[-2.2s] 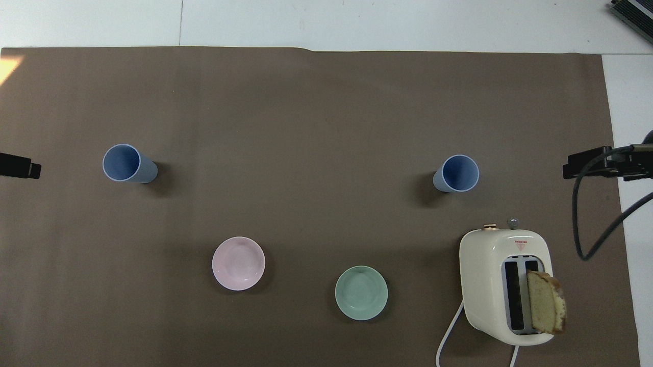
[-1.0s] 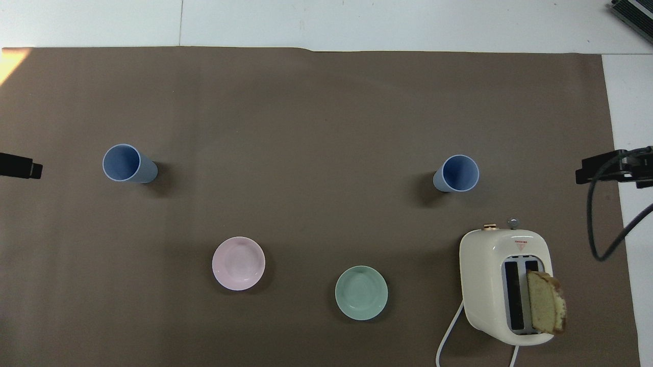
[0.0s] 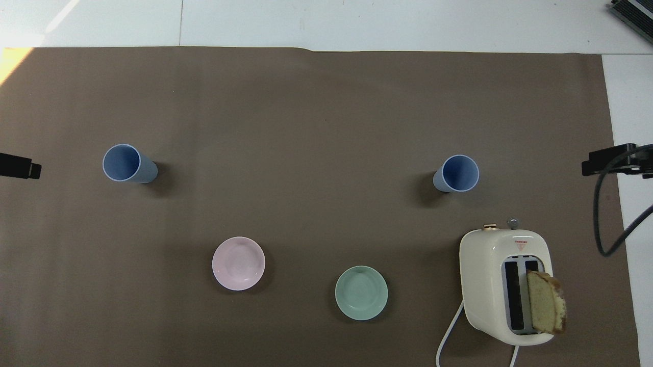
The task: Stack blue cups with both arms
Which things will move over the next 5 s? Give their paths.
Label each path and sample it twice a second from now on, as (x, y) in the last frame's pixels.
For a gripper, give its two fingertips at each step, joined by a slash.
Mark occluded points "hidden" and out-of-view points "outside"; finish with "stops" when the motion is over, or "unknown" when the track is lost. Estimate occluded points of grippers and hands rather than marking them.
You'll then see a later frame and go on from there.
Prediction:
blue cup: (129, 164) (129, 164) (129, 164) (129, 164) (129, 164) (129, 164) (129, 164) (129, 164) (129, 164) (130, 158) (157, 150)
robot's left gripper: (31, 170)/outside (31, 170)/outside (31, 170)/outside (31, 170)/outside (32, 167)/outside (65, 157)/(14, 150) (102, 158)/(59, 153) (120, 159)/(81, 155) (120, 162)/(93, 163) (107, 155)/(105, 155) (157, 146)/(155, 146)

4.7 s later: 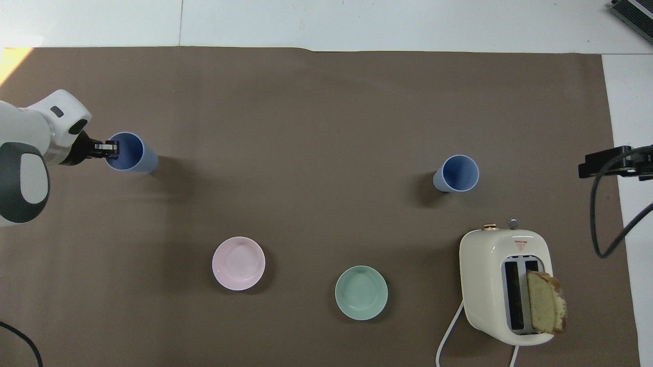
blue cup: (131, 153) (180, 148) (265, 158) (290, 170) (297, 178) stops
blue cup: (456, 174) (456, 174) (456, 174) (456, 174) (456, 174) (456, 174) (456, 174) (456, 174) (456, 174) (453, 173) (440, 169)
robot's left gripper: (115, 149)/(113, 150) (191, 150)/(189, 150) (252, 160)/(250, 160) (273, 169)/(271, 170) (286, 176)/(272, 179) (268, 158)/(228, 164) (165, 154)/(118, 154) (59, 155)/(5, 149) (54, 154)/outside (60, 156)/(4, 147) (56, 162)/outside
robot's right gripper: (638, 173)/(583, 171) (638, 175)/(582, 173) (638, 175)/(583, 173) (638, 175)/(583, 173) (637, 177)/(582, 175) (598, 169)/(548, 168) (527, 169)/(485, 169) (503, 178)/(465, 178) (496, 178)/(460, 178) (475, 178)/(468, 178) (455, 167)/(453, 167)

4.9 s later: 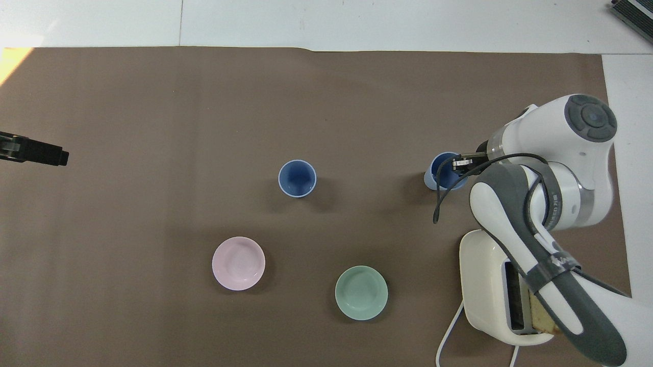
blue cup: (446, 171) (403, 154) (325, 171) (305, 170) (293, 173) (294, 180) stops
robot's left gripper: (58, 159)/(0, 150) (53, 167)/outside stops
robot's right gripper: (458, 170)/(456, 170) (404, 162)/(402, 162) (338, 176)/(335, 176) (312, 176)/(310, 175) (312, 180)/(309, 180) (313, 185)/(309, 184) (328, 183)/(299, 180) (389, 166)/(343, 161) (527, 163)/(470, 162) (602, 170)/(546, 166) (607, 175)/(550, 171)

